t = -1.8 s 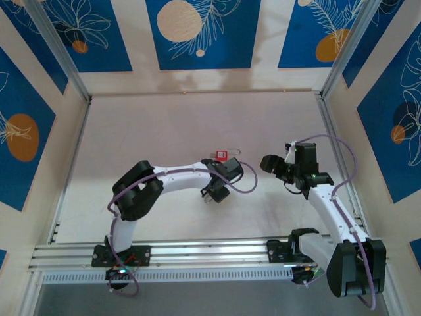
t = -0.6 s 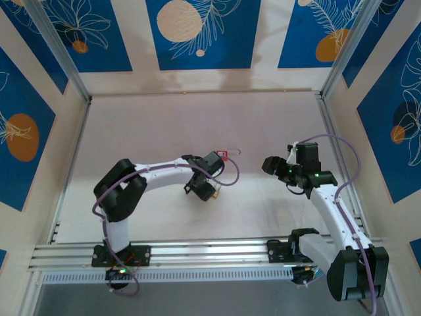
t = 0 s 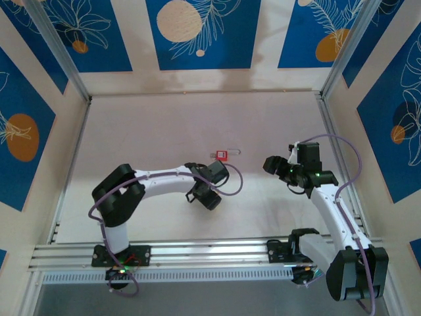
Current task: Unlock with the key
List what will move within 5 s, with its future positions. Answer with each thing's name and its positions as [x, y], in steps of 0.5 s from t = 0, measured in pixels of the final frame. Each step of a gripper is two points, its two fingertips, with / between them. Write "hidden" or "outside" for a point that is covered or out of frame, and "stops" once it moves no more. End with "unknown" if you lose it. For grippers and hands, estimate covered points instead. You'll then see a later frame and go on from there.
small silver key: hidden hidden [285, 174] [285, 174] [285, 174] [284, 174] [281, 168] hidden hidden hidden [228, 160]
robot's left gripper: [201, 192]/[212, 203] [205, 177]/[218, 188] [194, 143]/[210, 151] [199, 148]/[214, 156] [200, 149]/[215, 156] [201, 150]/[216, 157] [202, 150]/[216, 158] [206, 157]/[220, 171] [215, 157]/[226, 177] [221, 159]/[229, 174] [224, 156]/[230, 166]
robot's right gripper: [267, 165]/[280, 172] [274, 163]/[286, 171] [290, 171]/[295, 176] [288, 170]/[294, 176] [283, 171]/[288, 175] [285, 172]/[285, 172] [283, 162]/[283, 163] [262, 147]/[262, 147] [236, 152]/[237, 152] [230, 152]/[231, 152] [230, 156]/[230, 156]

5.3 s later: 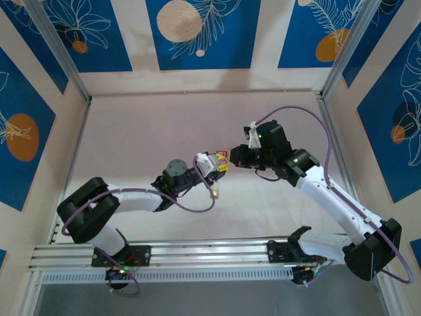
robot's left gripper: [225, 159]/[228, 164] [227, 162]/[227, 163] [226, 162]/[230, 170] [227, 165]/[231, 172] [229, 166]/[231, 170] stops
robot's right gripper: [230, 156]/[230, 156] [232, 157]/[232, 157] [232, 157]/[232, 157] [230, 157]/[230, 157] [230, 160]/[230, 160] [230, 160]/[231, 160] [235, 160]/[235, 160] [235, 160]/[236, 160] [245, 156]/[251, 157] [241, 160]/[245, 158] [235, 163]/[238, 160]

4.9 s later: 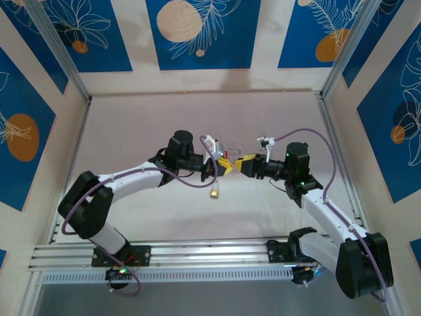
small silver key: [234, 163] [234, 164] [234, 165] [234, 165] [234, 165] [234, 165] [228, 174] stops
robot's left gripper: [231, 168]/[231, 168] [232, 169]/[232, 169] [232, 170]/[232, 170] [232, 170]/[233, 171] [233, 168]/[233, 168] [232, 171]/[232, 171] [225, 177]/[225, 177] stops
robot's right gripper: [235, 163]/[238, 160] [235, 161]/[236, 160] [234, 160]/[234, 160] [233, 160]/[233, 159] [232, 164]/[234, 162] [236, 161]/[239, 159] [229, 171]/[231, 168] [227, 175]/[229, 173] stops

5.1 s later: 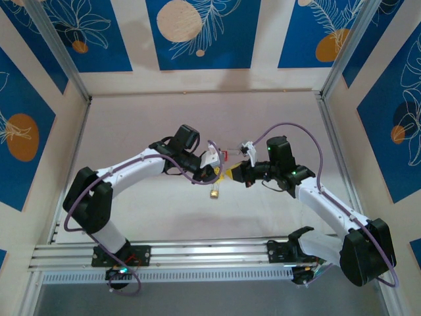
small silver key: [224, 174] [224, 173] [228, 168] [234, 167] [237, 168] [241, 169] [244, 166] [248, 165] [251, 164] [255, 164] [257, 165]
robot's left gripper: [223, 179]/[223, 179] [223, 176]/[222, 179] [215, 164]/[217, 185] [197, 139]/[210, 160] [181, 158]/[195, 171] [177, 175]/[192, 187] [182, 177]/[196, 190] [198, 191]/[211, 204] [208, 194]/[222, 204] [217, 198]/[232, 206] [210, 163]/[227, 180]
robot's right gripper: [227, 172]/[227, 172] [227, 171]/[227, 171] [230, 166]/[230, 165] [236, 164]/[236, 164] [240, 168]/[240, 168] [244, 166]/[245, 166] [248, 165]/[248, 165] [250, 164]/[251, 164] [254, 163]/[255, 163] [258, 163]/[259, 163] [260, 164]/[260, 164]

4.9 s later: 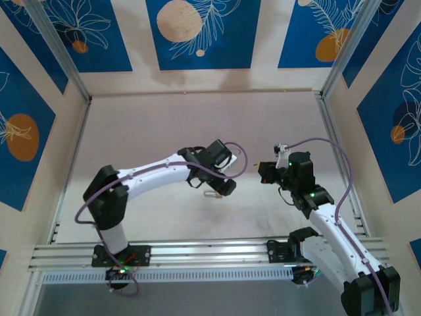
small silver key: [257, 165] [257, 165] [258, 166] [259, 166] [261, 166] [264, 166] [266, 167] [265, 167] [265, 168] [260, 167] [246, 169]
robot's left gripper: [213, 174]/[229, 188] [210, 152]/[218, 170] [214, 170]/[215, 187] [223, 178]/[222, 192] [223, 184]/[222, 196] [222, 186]/[221, 199] [220, 188]/[220, 199] [220, 192]/[220, 198] [220, 191]/[220, 197] [224, 181]/[225, 187] [222, 172]/[224, 179]
robot's right gripper: [260, 163]/[260, 163] [260, 164]/[261, 164] [260, 165]/[261, 165] [262, 164]/[263, 164] [264, 166]/[264, 166] [268, 165]/[268, 165] [269, 166]/[269, 166] [269, 166]/[269, 166] [269, 166]/[269, 166] [265, 165]/[265, 165] [250, 167]/[251, 168]

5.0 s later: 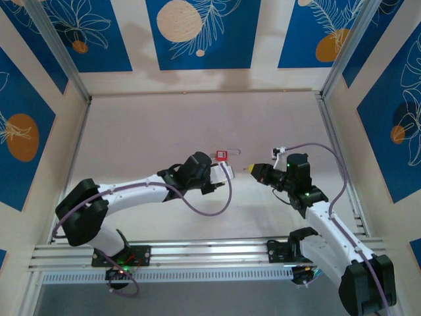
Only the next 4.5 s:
small silver key: [246, 169] [237, 169] hidden hidden hidden hidden hidden hidden hidden [243, 172]
robot's right gripper: [250, 167]/[251, 168] [241, 168]/[242, 168] [237, 171]/[237, 171] [236, 172]/[237, 172] [236, 172]/[236, 172] [234, 172]/[235, 172] [233, 173]/[233, 173] [230, 174]/[230, 174] [229, 174]/[229, 174] [243, 166]/[247, 167]

